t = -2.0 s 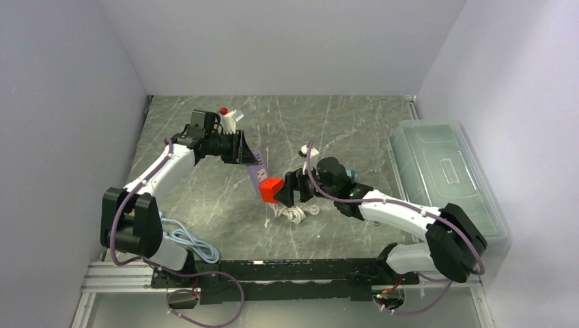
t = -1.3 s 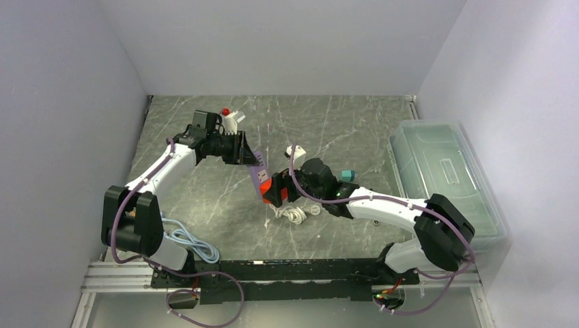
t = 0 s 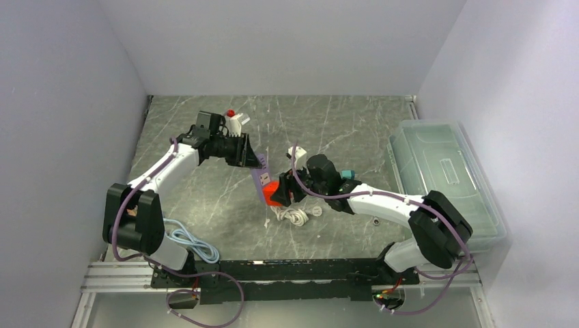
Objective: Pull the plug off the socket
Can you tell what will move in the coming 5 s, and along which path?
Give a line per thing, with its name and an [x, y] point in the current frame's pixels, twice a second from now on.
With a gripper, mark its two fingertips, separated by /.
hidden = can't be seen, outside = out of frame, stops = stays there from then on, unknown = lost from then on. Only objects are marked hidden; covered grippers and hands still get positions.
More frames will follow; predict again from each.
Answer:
purple power strip: [262, 178] [262, 178] [258, 178] [251, 175] [244, 166] [243, 166] [243, 166] [243, 164] [242, 147] [242, 142] [238, 148]
red cube plug: [274, 192] [274, 192] [275, 191] [278, 187] hidden hidden [339, 191] stops
robot's left gripper: [257, 165]/[262, 166] [256, 166]/[262, 166] [252, 166]/[258, 166] [242, 161]/[248, 160] [234, 153]/[239, 152] [234, 153]/[239, 152] [234, 153]/[239, 152] [234, 153]/[239, 152] [233, 135]/[238, 133] [236, 130]/[240, 127] [223, 145]/[238, 140]
robot's right gripper: [271, 197]/[282, 189] [271, 197]/[283, 189] [271, 197]/[285, 189] [274, 191]/[289, 183] [316, 177]/[333, 174] [329, 183]/[346, 182] [329, 187]/[349, 188] [327, 183]/[353, 185] [335, 164]/[362, 167] [339, 165]/[366, 168] [338, 168]/[365, 170]

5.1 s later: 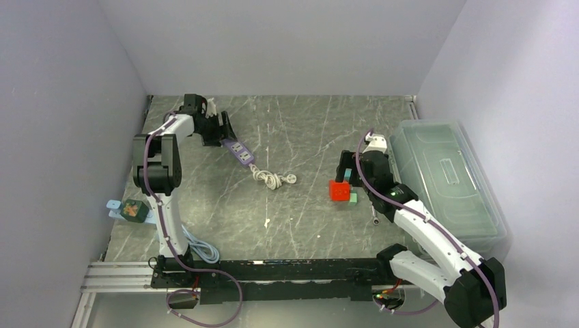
light blue power strip: [135, 213] [135, 213] [135, 213] [135, 213] [135, 213] [136, 213] [155, 209] [187, 206] [213, 203] stops
dark green cube plug: [134, 210] [134, 210] hidden hidden hidden hidden [155, 206] [188, 201] [214, 197] stops
small light blue plug: [113, 206] [113, 206] hidden hidden hidden hidden hidden hidden [194, 197] stops
robot's left gripper: [221, 145]/[237, 139] [200, 139]/[222, 132] [170, 156]/[194, 145] [170, 151]/[195, 141] stops
robot's right gripper: [339, 168]/[365, 171] [337, 166]/[363, 167] [278, 189]/[295, 179] [223, 228]/[234, 220] [206, 247]/[214, 241] [206, 246]/[211, 243] [231, 224]/[231, 224] [277, 220]/[278, 219] [267, 219]/[288, 204] [226, 207]/[238, 186] [209, 209]/[217, 187]

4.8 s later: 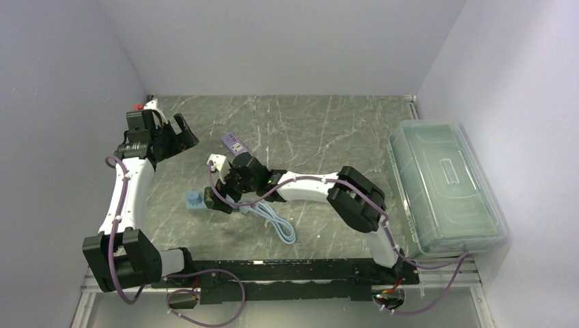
light blue power strip: [213, 203] [217, 205] [250, 202] [256, 185] [267, 173] [269, 169] [269, 169] [269, 169] [270, 170] stops
dark green cube plug: [214, 197] [217, 198] [253, 198] [261, 182] [273, 172] [276, 168] [275, 169] [275, 170] [278, 170] [273, 173] [272, 174]
small light blue plug: [194, 197] [198, 196] [235, 188] [246, 167] [260, 151] [264, 144] [264, 145] [265, 145] [268, 147] [264, 150] [264, 150]
robot's left gripper: [174, 151]/[197, 140] [174, 151]/[197, 139] [183, 151]/[204, 140] [195, 145]/[215, 138] [234, 144]/[245, 146] [252, 152]/[258, 154] [260, 157]/[262, 157] [261, 157]/[263, 157] [263, 159]/[265, 159] [260, 163]/[263, 162] [258, 163]/[261, 163]
robot's right gripper: [213, 208]/[221, 185] [212, 207]/[217, 192] [250, 206]/[260, 193] [253, 186]/[267, 175] [264, 172]/[280, 165] [266, 169]/[282, 162] [264, 169]/[280, 162] [265, 170]/[281, 162] [270, 171]/[284, 164] [263, 176]/[278, 168] [260, 178]/[276, 170]

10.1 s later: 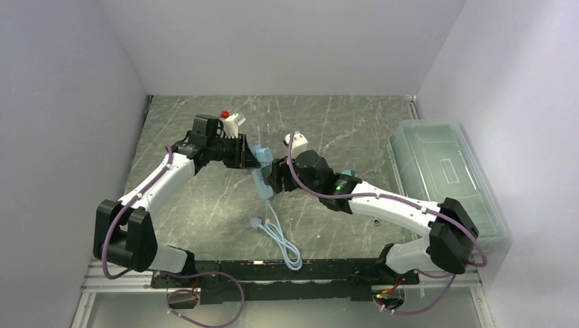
light blue power strip: [261, 173] [251, 171] [250, 169] [251, 169] [255, 170] [262, 175] [266, 176] stops
dark green cube plug: [273, 173] [294, 156] [330, 158] [332, 168] [332, 170] [331, 172] [331, 172] hidden hidden hidden hidden
small light blue plug: [265, 155] [254, 153] [252, 150] [254, 151] [259, 153] [267, 158] [271, 160] stops
robot's left gripper: [255, 164]/[260, 164] [244, 164]/[250, 163] [242, 161]/[248, 161] [244, 161]/[249, 161] [246, 161]/[251, 161] [256, 165]/[261, 167] [262, 168]/[266, 170] stops
robot's right gripper: [268, 177]/[282, 171] [289, 159]/[304, 154] [323, 159]/[338, 158] [324, 167]/[339, 165] [322, 167]/[343, 164] [314, 150]/[337, 147] [281, 168]/[297, 164] [267, 163]/[280, 160] stops

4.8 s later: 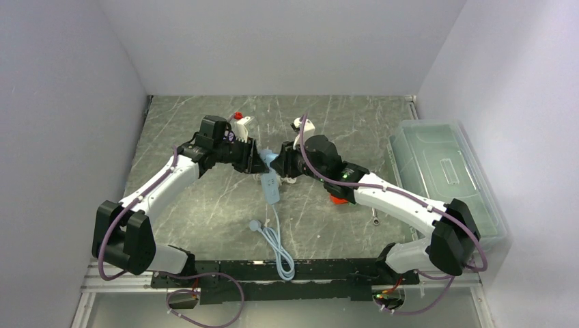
robot's right gripper: [271, 164]/[278, 161] [269, 166]/[277, 163] [273, 164]/[279, 161] [269, 169]/[277, 166] [273, 165]/[280, 163] [268, 168]/[276, 164] [273, 164]/[279, 162] [268, 168]/[275, 165] [273, 163]/[280, 161] [269, 167]/[277, 164] [282, 155]/[289, 153]

